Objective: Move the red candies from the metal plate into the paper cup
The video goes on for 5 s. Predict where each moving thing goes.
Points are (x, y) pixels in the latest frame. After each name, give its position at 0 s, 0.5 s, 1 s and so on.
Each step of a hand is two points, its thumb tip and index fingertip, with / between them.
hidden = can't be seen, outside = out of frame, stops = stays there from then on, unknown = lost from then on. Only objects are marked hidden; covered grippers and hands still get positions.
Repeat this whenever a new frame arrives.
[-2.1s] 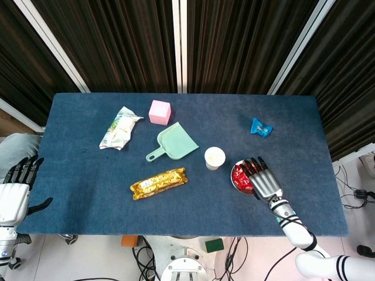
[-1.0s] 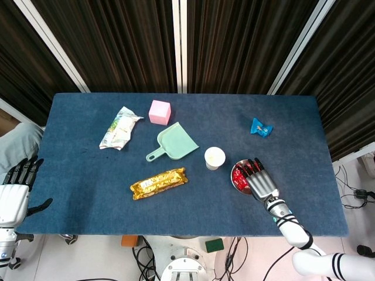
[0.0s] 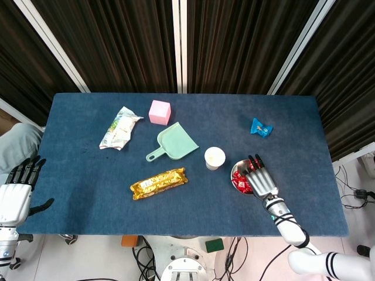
red wrapped candy: (247, 174) (247, 174) (249, 173) (249, 170) (243, 160) (221, 156) (212, 158) stops
right robot hand: (248, 178)/(243, 172) (248, 178)/(244, 172) (250, 177)/(246, 171) (251, 174)/(247, 165) (246, 163)/(242, 150) (224, 159)/(219, 147) (214, 160)/(209, 150) (216, 160)/(210, 147) (221, 159)/(214, 145) (253, 174)/(247, 161) (261, 181)/(256, 172)

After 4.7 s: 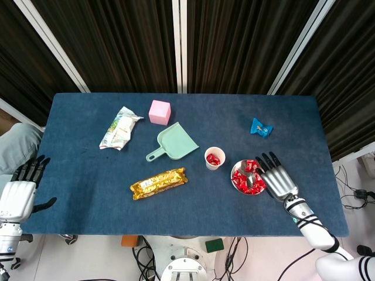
red wrapped candy: (258, 178) (258, 179) (258, 179) (253, 173) (232, 162) (215, 157) stops
right robot hand: (262, 180)/(256, 170) (261, 182)/(256, 173) (260, 183)/(256, 175) (255, 177)/(250, 166) (235, 165)/(229, 151) (219, 159)/(212, 144) (244, 168)/(237, 153) (260, 176)/(255, 163) (258, 177)/(254, 167) stops

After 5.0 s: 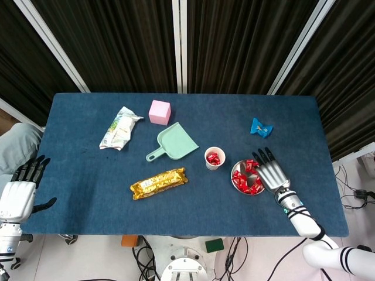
red wrapped candy: (257, 172) (241, 162) (223, 159) (212, 157) stops
red wrapped candy: (243, 180) (243, 180) hidden hidden (243, 180) (243, 180) (243, 180) (243, 179) (244, 175) (235, 164) (217, 156)
right robot hand: (258, 175)/(254, 167) (243, 164)/(237, 151) (226, 162)/(219, 147) (226, 166)/(219, 152) (245, 178)/(238, 165) (247, 183)/(241, 172) (245, 182)/(239, 173) (245, 182)/(240, 174) (246, 178)/(241, 170) (238, 167)/(232, 156) (220, 158)/(213, 144)

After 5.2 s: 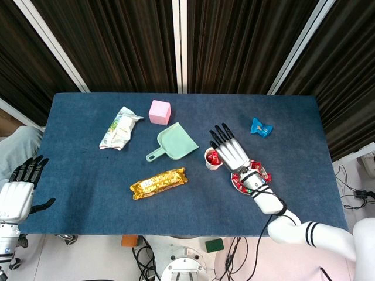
red wrapped candy: (255, 167) (255, 167) (255, 167) (255, 169) (254, 170) (254, 173) (247, 167) (224, 157) (216, 155) stops
right robot hand: (218, 157)/(210, 142) (254, 165)/(246, 148) (264, 173)/(258, 157) (258, 173)/(252, 159) (257, 174)/(253, 160) (258, 174)/(255, 162) (252, 169)/(248, 157) (230, 159)/(224, 146) (226, 159)/(218, 144) (251, 164)/(243, 146) (259, 172)/(252, 155)

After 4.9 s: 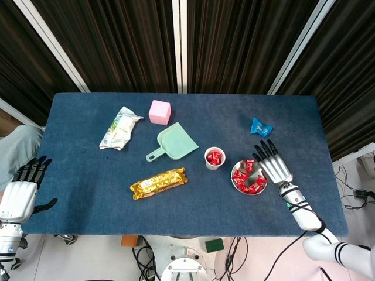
red wrapped candy: (250, 166) (249, 168) (249, 169) (250, 171) (250, 171) (232, 160) (217, 156) stops
right robot hand: (260, 172)/(253, 154) (256, 172)/(250, 157) (253, 172)/(247, 160) (253, 173)/(248, 161) (253, 173)/(248, 162) (236, 162)/(231, 149) (221, 159)/(214, 145) (234, 163)/(224, 146) (261, 178)/(254, 162) (268, 182)/(263, 168) (268, 181)/(265, 169)

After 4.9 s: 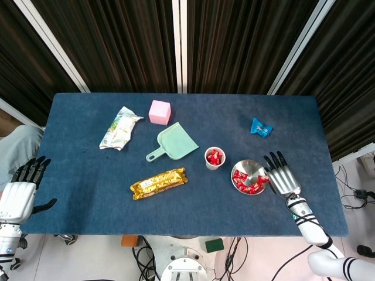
red wrapped candy: (264, 179) (263, 180) (261, 172) (236, 158) (222, 157) stops
right robot hand: (268, 181)/(265, 169) (267, 181)/(264, 170) (266, 175)/(262, 163) (241, 161)/(237, 149) (227, 159)/(223, 148) (224, 160)/(220, 149) (223, 159)/(214, 143) (243, 164)/(233, 144) (259, 180)/(251, 163) (259, 184)/(252, 170) (256, 185)/(250, 172)

